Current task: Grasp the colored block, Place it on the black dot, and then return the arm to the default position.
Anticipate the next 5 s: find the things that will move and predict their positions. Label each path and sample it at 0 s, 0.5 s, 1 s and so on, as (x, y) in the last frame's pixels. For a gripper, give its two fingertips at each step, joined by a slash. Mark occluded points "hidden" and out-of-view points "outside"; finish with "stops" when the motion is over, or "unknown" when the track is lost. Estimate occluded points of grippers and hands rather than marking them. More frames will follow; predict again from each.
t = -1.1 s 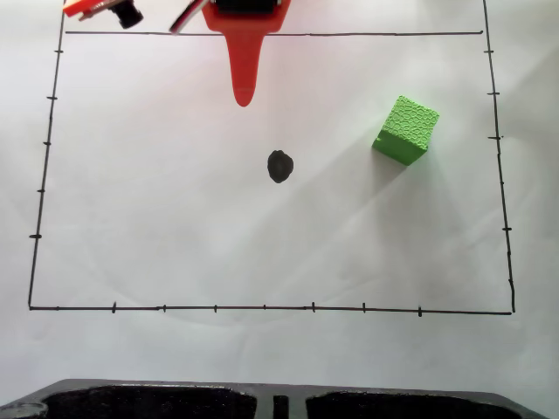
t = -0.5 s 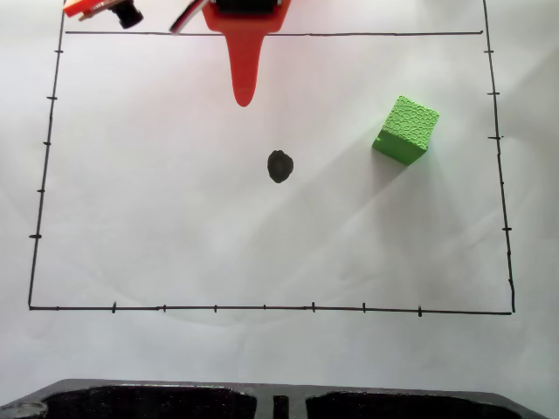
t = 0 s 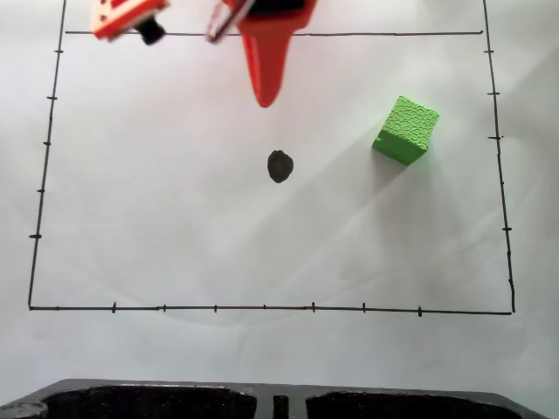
green textured cube: (406, 130) (406, 130) (406, 130) (406, 130) (406, 130) (406, 130) (406, 130) (406, 130) (405, 130) (404, 129) (361, 136)
orange robot gripper: (266, 107)/(264, 103) (279, 93)/(279, 86) (338, 79)/(335, 49) (372, 92)/(375, 31) (378, 136)/(396, 56) (385, 160)/(411, 78) (408, 166)/(430, 93) (396, 171)/(418, 107) (398, 163)/(416, 109) (399, 155)/(415, 111) (361, 161)/(366, 118)

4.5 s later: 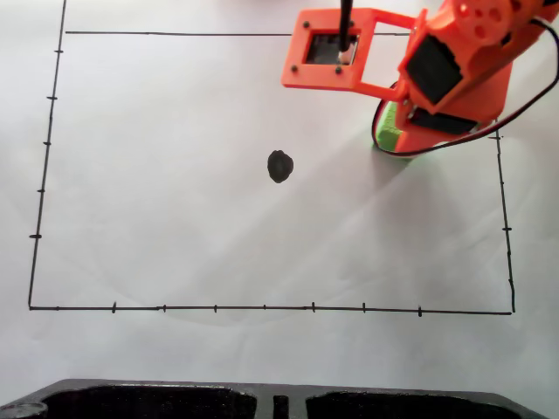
green textured cube: (404, 129) (361, 136) (317, 143) (295, 150) (288, 158) (281, 165) stops
orange robot gripper: (399, 155)/(415, 111) (361, 161)/(366, 118) (323, 168)/(317, 125) (306, 181)/(294, 132) (301, 198)/(288, 137) (297, 214)/(282, 143) (292, 174)/(267, 95) (281, 115)/(257, 54) (259, 48)/(257, 44) (262, 78)/(259, 74) (262, 100)/(259, 97)

